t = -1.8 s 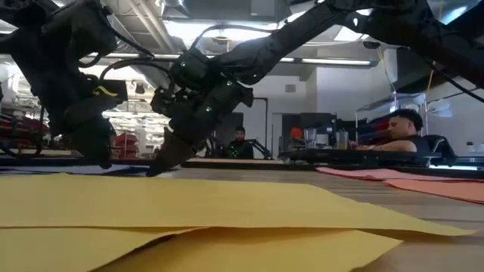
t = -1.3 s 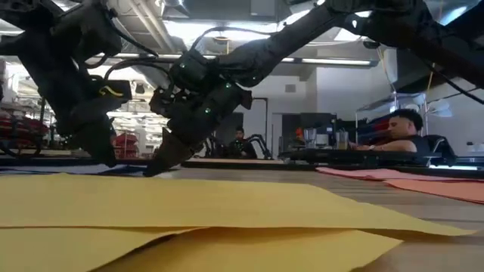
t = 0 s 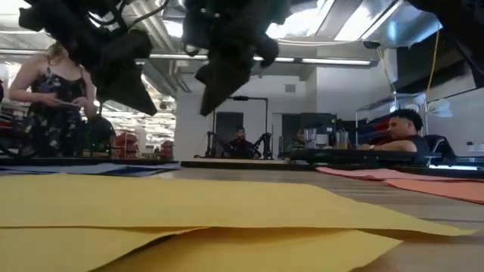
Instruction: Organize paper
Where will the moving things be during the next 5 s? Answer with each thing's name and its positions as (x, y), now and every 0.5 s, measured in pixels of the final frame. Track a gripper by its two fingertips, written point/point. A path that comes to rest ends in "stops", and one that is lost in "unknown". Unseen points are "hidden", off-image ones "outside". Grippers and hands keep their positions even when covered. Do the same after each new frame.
yellow paper sheet: (181, 201) (181, 201) (193, 193) (203, 184) (205, 183) (199, 182) (202, 181) (205, 180) (212, 178) (218, 177) (221, 177)
left gripper: (152, 115)/(155, 113) (157, 100)/(160, 98) (157, 99)/(159, 97) (157, 97)/(159, 95) (155, 101)/(158, 99) (149, 125)/(152, 123) (146, 147)/(149, 145) (150, 157)/(153, 155) (158, 158)/(161, 156) (165, 162)/(168, 160) (171, 172)/(174, 169)
right gripper: (205, 116)/(202, 113) (298, 141)/(294, 138) (293, 138)/(290, 136) (288, 135)/(285, 133) (345, 164)/(341, 162) (342, 182)/(339, 180) (327, 175)/(324, 172) (316, 175)/(313, 173) (304, 162)/(301, 160) (297, 152)/(294, 150) (302, 168)/(299, 166)

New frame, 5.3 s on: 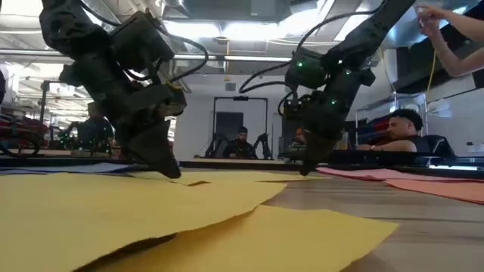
left gripper: (176, 178)/(179, 176) (178, 178)/(181, 175) (179, 177)/(182, 174) (191, 165)/(194, 162) (201, 153)/(204, 151) (190, 163)/(193, 161) (183, 173)/(186, 171) (181, 175)/(185, 173) (186, 175)/(189, 173) (203, 167)/(206, 165) (218, 157)/(221, 155)
right gripper: (304, 175)/(301, 173) (309, 167)/(306, 165) (318, 175)/(314, 173) (318, 179)/(315, 177) (307, 172)/(304, 170) (300, 167)/(297, 165) (299, 177)/(296, 175) (308, 169)/(305, 167) (316, 166)/(313, 164) (321, 179)/(317, 177) (308, 177)/(305, 175)

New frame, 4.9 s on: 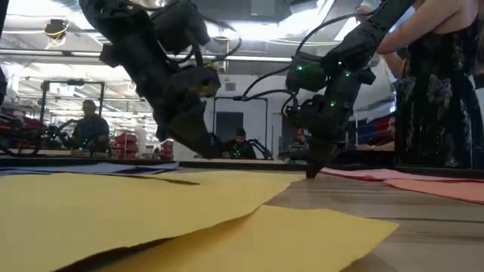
yellow paper sheet: (224, 178) (224, 178) (233, 176) (239, 175) (239, 175) (240, 175) (245, 175) (251, 176) (259, 176) (256, 176) (253, 176)
left gripper: (218, 161)/(221, 159) (220, 143)/(223, 141) (221, 136)/(224, 133) (223, 136)/(226, 133) (222, 117)/(224, 114) (196, 95)/(198, 92) (189, 155)/(192, 153) (201, 175)/(204, 172) (202, 176)/(205, 173) (200, 171)/(203, 168) (200, 164)/(203, 161)
right gripper: (311, 178)/(308, 176) (295, 173)/(292, 171) (293, 174)/(289, 172) (283, 158)/(280, 156) (267, 158)/(264, 156) (275, 181)/(271, 178) (299, 182)/(295, 180) (314, 184)/(309, 181) (328, 182)/(324, 180) (326, 179)/(322, 177) (323, 175)/(319, 174)

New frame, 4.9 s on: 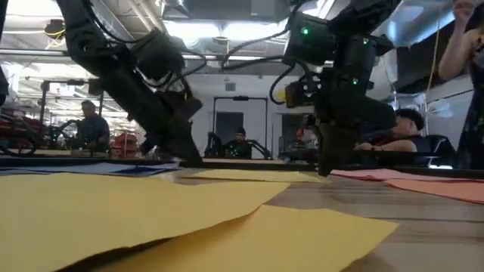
yellow paper sheet: (102, 207) (102, 207) (102, 207) (102, 207) (102, 207) (102, 207) (108, 202) (146, 183) (187, 167) (214, 168) (242, 158)
left gripper: (198, 166)/(201, 164) (202, 159)/(205, 156) (199, 159)/(202, 156) (202, 133)/(205, 130) (192, 122)/(195, 118) (185, 122)/(188, 118) (183, 124)/(186, 120) (190, 73)/(193, 68) (198, 21)/(200, 17) stops
right gripper: (324, 176)/(320, 175) (320, 176)/(316, 174) (318, 184)/(315, 181) (310, 162)/(307, 159) (310, 164)/(309, 156) (279, 178)/(283, 188) (263, 181)/(268, 185) (249, 139)/(253, 141) (239, 103)/(242, 105) (252, 122)/(255, 124) (259, 113)/(262, 115)

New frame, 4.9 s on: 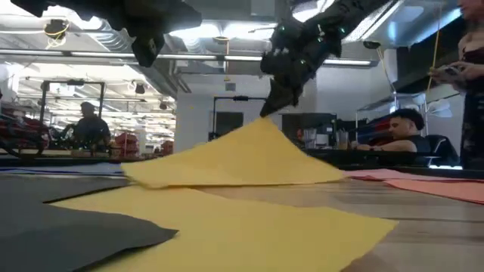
yellow paper sheet: (240, 159) (247, 152) (244, 158) (240, 164) (237, 171) stops
left gripper: (198, 23)/(200, 19) (197, 28)/(199, 23) (197, 36)/(200, 32) (198, 45)/(200, 41) (198, 53)/(201, 49) (194, 57)/(197, 53) (189, 40)/(191, 36) (178, 31)/(181, 27) (162, 19)/(164, 15) (155, 6)/(157, 4) (155, 3)/(157, 1)
right gripper: (261, 115)/(264, 116) (252, 107)/(255, 109) (246, 110)/(249, 111) (239, 113)/(244, 113) (233, 116)/(238, 115) (238, 132)/(237, 128) (237, 155)/(232, 150) (237, 173)/(231, 167) (241, 178)/(236, 172) (244, 179)/(240, 175) (249, 181)/(246, 178)

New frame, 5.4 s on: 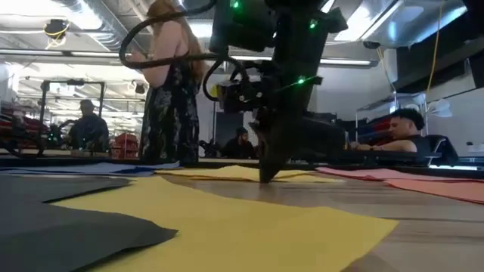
yellow paper sheet: (263, 178) (274, 178) stops
yellow paper sheet: (237, 172) (250, 167) (259, 161) (266, 174) (268, 175) (268, 175) (268, 175) (263, 174) stops
left gripper: outside (171, 20)/(173, 17) (166, 110)/(169, 107) (177, 123)/(180, 120) (181, 125)/(185, 122) (185, 149)/(188, 146) (187, 160)/(190, 158) (190, 166)/(193, 164) (192, 168)/(195, 167) (194, 170)/(197, 168) (195, 171)/(198, 169)
right gripper: (265, 183)/(262, 180) (285, 145)/(281, 144) (297, 126)/(294, 125) (352, 165)/(349, 164) (365, 171)/(349, 165) (330, 151)/(324, 148) (325, 168)/(321, 166) (316, 173)/(313, 171) (313, 173)/(310, 171) stops

